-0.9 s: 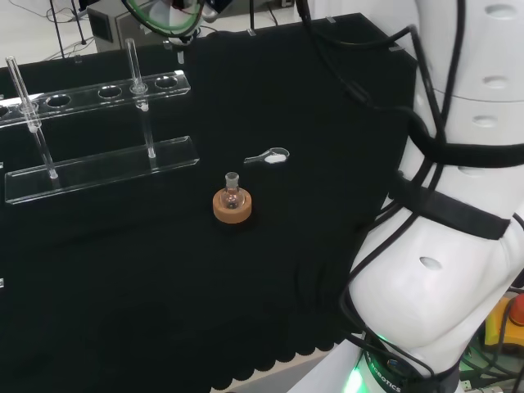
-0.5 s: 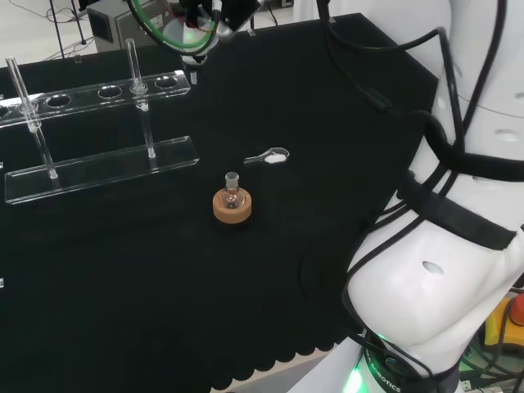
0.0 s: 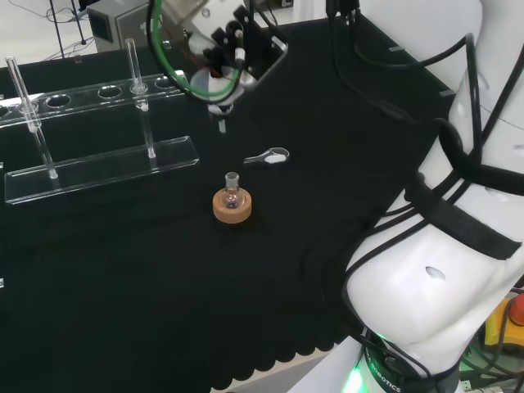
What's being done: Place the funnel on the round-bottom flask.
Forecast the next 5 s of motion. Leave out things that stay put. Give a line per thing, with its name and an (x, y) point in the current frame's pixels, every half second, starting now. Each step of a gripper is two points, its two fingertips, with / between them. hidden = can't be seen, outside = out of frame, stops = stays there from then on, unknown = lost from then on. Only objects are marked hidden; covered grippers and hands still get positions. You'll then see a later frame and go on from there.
translucent plastic funnel: (219, 100) (223, 113) (227, 126) (230, 135) (230, 139) (226, 143) (226, 145) (225, 147) (226, 148) (231, 150) (232, 151)
robot gripper: (220, 116)/(222, 102) (224, 130)/(226, 115) (227, 144)/(230, 129) (230, 153)/(233, 138) (230, 156)/(233, 141) (225, 160)/(229, 146) (225, 162)/(229, 147) (226, 164)/(228, 149) (226, 165)/(229, 150) (230, 166)/(233, 151) (232, 168)/(235, 153)

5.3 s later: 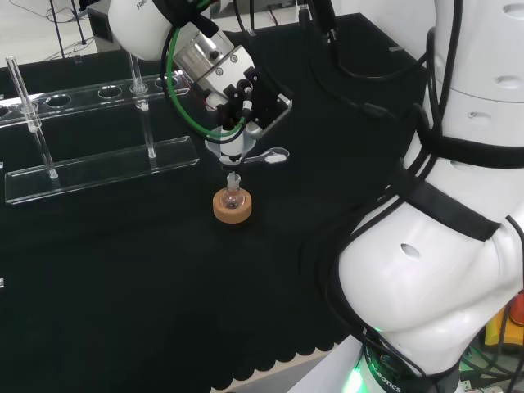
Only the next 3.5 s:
translucent plastic funnel: (231, 152) (231, 153) (230, 153) (230, 154) (230, 155) (233, 155) (235, 158) (235, 164)

